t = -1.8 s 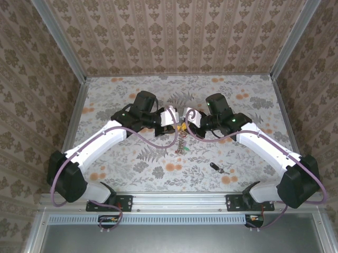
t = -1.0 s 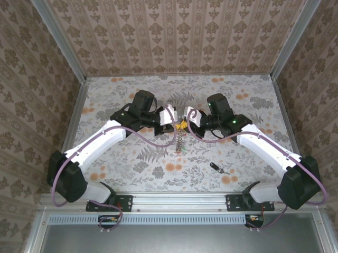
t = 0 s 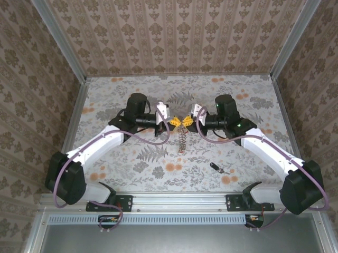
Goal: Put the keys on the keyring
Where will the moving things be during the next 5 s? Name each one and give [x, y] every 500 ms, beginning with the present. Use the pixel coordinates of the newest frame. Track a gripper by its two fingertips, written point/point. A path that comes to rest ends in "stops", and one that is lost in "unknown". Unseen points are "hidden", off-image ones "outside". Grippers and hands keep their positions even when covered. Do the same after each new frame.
metal keyring disc with tagged keys: [182, 134] [181, 130] [183, 133] [183, 133] [183, 132] [183, 131] [178, 122] [177, 122] [181, 124] [184, 126] [185, 128]
robot's left gripper: [180, 124]/[180, 124] [181, 119]/[181, 119] [178, 117]/[178, 122] [180, 122]/[181, 128] [181, 125]/[181, 126] [181, 122]/[181, 122] [184, 115]/[184, 115] [187, 116]/[187, 116] [185, 118]/[185, 118] stops
robot's right gripper: [183, 124]/[183, 122] [182, 119]/[182, 119] [185, 122]/[185, 122] [184, 125]/[184, 124] [184, 125]/[184, 125] [185, 125]/[186, 122] [184, 120]/[184, 119] [184, 122]/[185, 121] [189, 122]/[190, 118] [190, 119]/[192, 115] [187, 119]/[189, 115]

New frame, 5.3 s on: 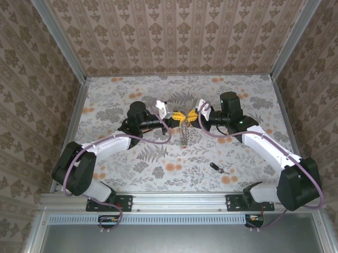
metal keyring disc with tagged keys: [185, 129] [184, 128] [185, 128] [186, 129] [187, 133] [188, 137] [188, 137] [187, 136] [187, 136] stops
robot's left gripper: [185, 118]/[185, 118] [184, 118]/[184, 118] [184, 118]/[184, 118] [181, 117]/[182, 121] [178, 118]/[179, 122] [184, 124]/[185, 129] [185, 127]/[186, 131] [186, 125]/[187, 129] [185, 124]/[185, 128] [185, 128]/[185, 129] [186, 125]/[186, 125]
robot's right gripper: [187, 120]/[188, 116] [187, 120]/[188, 116] [186, 119]/[187, 116] [187, 117]/[187, 117] [190, 127]/[190, 127] [191, 131]/[191, 130] [190, 130]/[190, 130] [190, 129]/[190, 128] [189, 128]/[190, 128] [188, 128]/[189, 127] [190, 125]/[191, 123]

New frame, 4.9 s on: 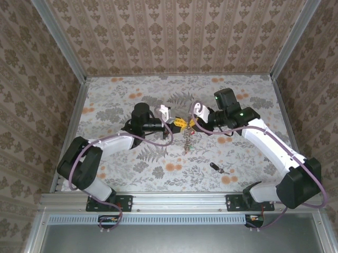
metal keyring disc with tagged keys: [188, 134] [187, 129] [189, 131] [190, 134] [191, 136] [189, 135] [188, 134] [186, 132] [181, 129] [182, 129] [175, 133]
robot's left gripper: [186, 125]/[186, 125] [186, 121]/[186, 121] [184, 118]/[185, 123] [181, 120]/[182, 126] [186, 124]/[187, 129] [188, 123]/[188, 127] [187, 126]/[187, 127] [188, 124]/[188, 124] [187, 120]/[187, 120] [178, 120]/[178, 120] [178, 128]/[178, 128]
robot's right gripper: [190, 125]/[191, 123] [188, 121]/[189, 120] [189, 120]/[189, 120] [192, 127]/[193, 126] [193, 129]/[193, 129] [191, 127]/[192, 127] [191, 127]/[191, 126] [190, 126]/[191, 123] [188, 122]/[190, 119] [194, 119]/[198, 114] [197, 122]/[203, 121]

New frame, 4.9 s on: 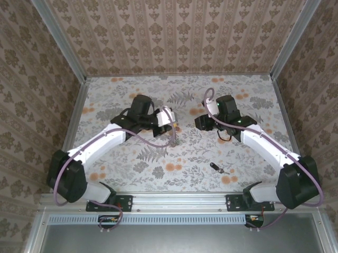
metal keyring disc with tagged keys: [173, 132] [184, 140] [186, 143] [186, 144] [185, 145] [185, 142] [184, 139] [181, 128] [179, 124] [179, 120] [179, 116]
robot's left gripper: [175, 125]/[175, 125] [195, 140]/[195, 140] [194, 139]/[195, 145] [180, 135]/[183, 139] [177, 148]/[180, 150] [177, 149]/[180, 150] [167, 128]/[173, 130] [163, 119]/[169, 119] [169, 116]/[171, 116] [171, 110]/[172, 110] [170, 106]/[170, 107]
robot's right gripper: [196, 121]/[201, 119] [208, 128]/[214, 128] [205, 134]/[211, 136] [197, 139]/[203, 140] [195, 140]/[200, 141] [193, 139]/[195, 139] [194, 131]/[194, 131] [193, 121]/[193, 121] [191, 117]/[191, 117] [192, 113]/[192, 113] [192, 109]/[193, 108]

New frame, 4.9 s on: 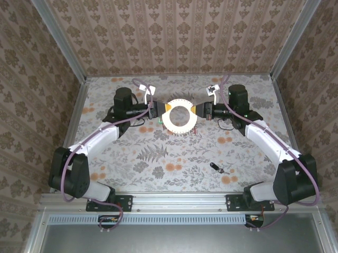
metal keyring disc with tagged keys: [180, 116] [178, 112] [176, 107] [175, 104] [174, 105] [168, 110] [166, 117] [165, 118] [165, 117] stops
robot's left gripper: [170, 107]/[170, 107] [167, 102]/[168, 102] [165, 96]/[165, 97] [163, 94]/[164, 94] [163, 93]/[163, 94] [162, 96]/[162, 96] [162, 105]/[162, 106] stops
robot's right gripper: [192, 109]/[192, 109] [199, 103]/[204, 101] [208, 111]/[212, 109] [187, 127]/[189, 124] [187, 123]/[190, 119] [191, 123]/[194, 120] [188, 126]/[190, 124] [183, 132]/[184, 129] [179, 134]/[180, 132] [180, 132]/[181, 130] [181, 132]/[183, 129]

